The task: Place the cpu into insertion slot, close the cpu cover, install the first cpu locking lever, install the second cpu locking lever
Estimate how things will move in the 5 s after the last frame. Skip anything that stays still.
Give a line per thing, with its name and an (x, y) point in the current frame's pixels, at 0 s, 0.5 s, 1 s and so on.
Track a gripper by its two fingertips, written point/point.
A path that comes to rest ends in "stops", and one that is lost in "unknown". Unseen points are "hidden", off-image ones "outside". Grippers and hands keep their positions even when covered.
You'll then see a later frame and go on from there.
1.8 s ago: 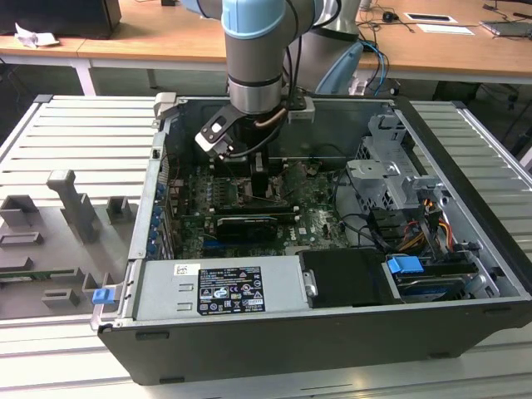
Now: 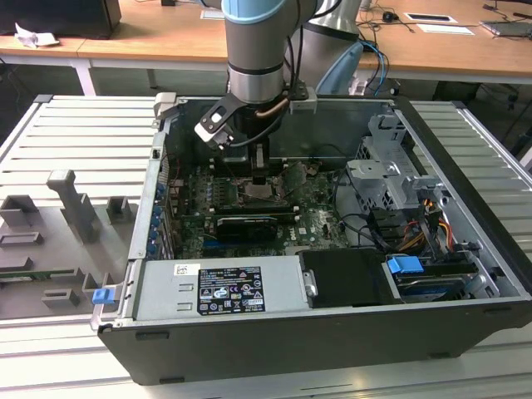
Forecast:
gripper: (260, 187)/(259, 186) (260, 186)/(260, 185) (260, 184)/(260, 184) (263, 184)/(263, 184) (263, 182)/(263, 182) (264, 173)/(264, 172) (267, 173)/(267, 172) (267, 171)/(267, 171) (271, 171)/(271, 171) stops

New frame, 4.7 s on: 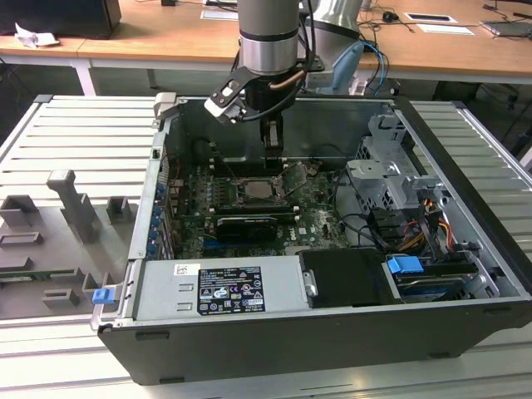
gripper: (272, 170)/(272, 170) (276, 170)/(276, 170) (279, 169)/(279, 169) (283, 168)/(283, 168) (290, 168)/(290, 168) (296, 168)/(296, 168) (301, 168)/(301, 168) (309, 168)/(309, 168) (314, 168)/(314, 168) (319, 171)/(319, 171) (316, 176)/(316, 176)

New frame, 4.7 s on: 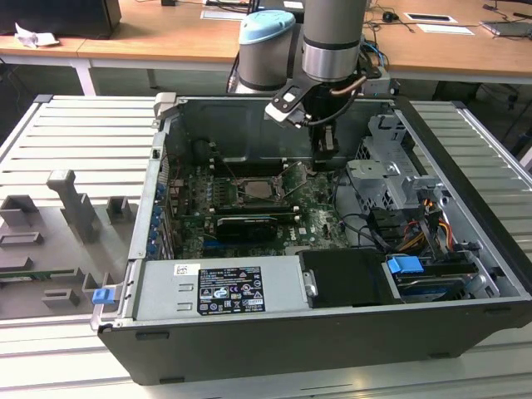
gripper: (318, 174)/(318, 173) (312, 176)/(312, 176) (307, 176)/(307, 176) (306, 176)/(306, 176) (305, 176)/(305, 176) (304, 176)/(304, 176) (303, 176)/(303, 176) (302, 176)/(302, 176) (300, 176)/(300, 176) stops

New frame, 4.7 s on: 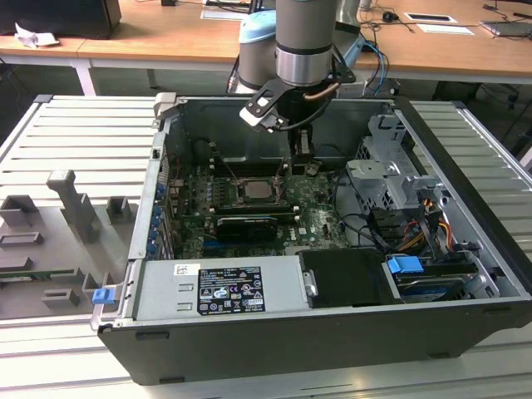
metal CPU socket cover: (283, 176) (282, 176) (280, 176) (279, 176) (274, 179) (268, 183) (262, 187) stops
gripper: (298, 176)/(298, 176) (295, 176)/(295, 176) (293, 176)/(293, 176) (290, 177)/(290, 176) (288, 177)/(288, 176) (287, 177)/(287, 176) (285, 177)/(285, 176) (284, 177)/(284, 177) (282, 179)/(282, 178) (279, 181)/(279, 181) (268, 182)/(268, 182)

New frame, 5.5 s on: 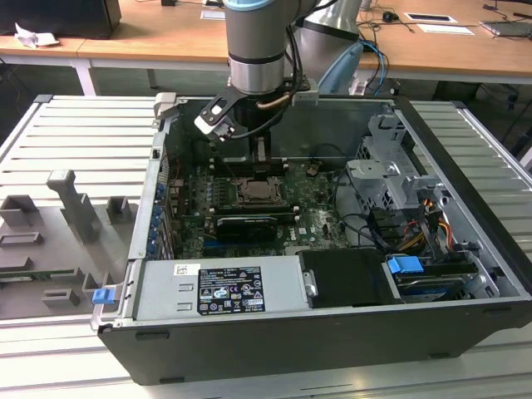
gripper: (261, 183)/(261, 182) (259, 183)/(259, 183) (258, 183)/(258, 183) (258, 179)/(258, 179) (259, 173)/(259, 172) (260, 161)/(260, 161) (260, 159)/(260, 158) stops

